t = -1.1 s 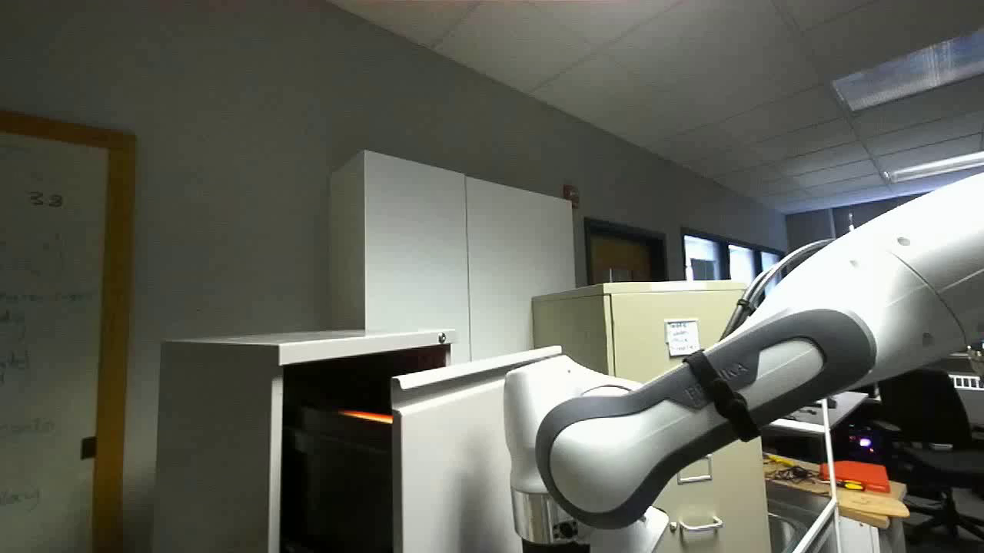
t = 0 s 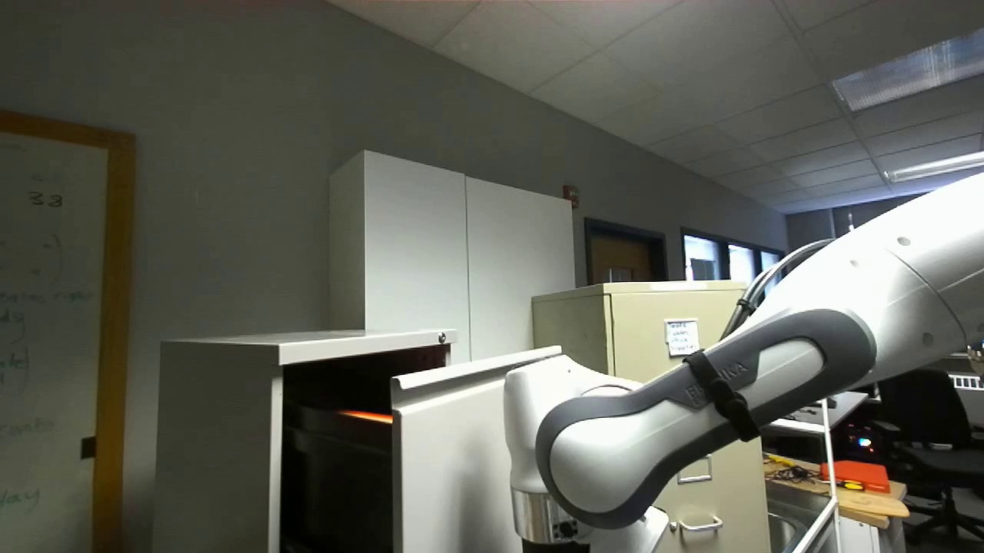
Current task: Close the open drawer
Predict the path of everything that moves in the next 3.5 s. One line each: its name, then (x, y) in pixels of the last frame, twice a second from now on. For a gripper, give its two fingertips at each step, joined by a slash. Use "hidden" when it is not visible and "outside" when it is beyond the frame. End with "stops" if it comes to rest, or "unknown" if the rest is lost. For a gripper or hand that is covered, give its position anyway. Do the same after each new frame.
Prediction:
light gray cabinet drawer: (427, 459) (427, 459) (427, 459) (419, 458) (411, 456) (401, 453) (386, 447) (378, 444)
black robot gripper: outside outside outside outside outside (410, 478)/(428, 510) (361, 439)/(378, 474) (335, 418)/(352, 455)

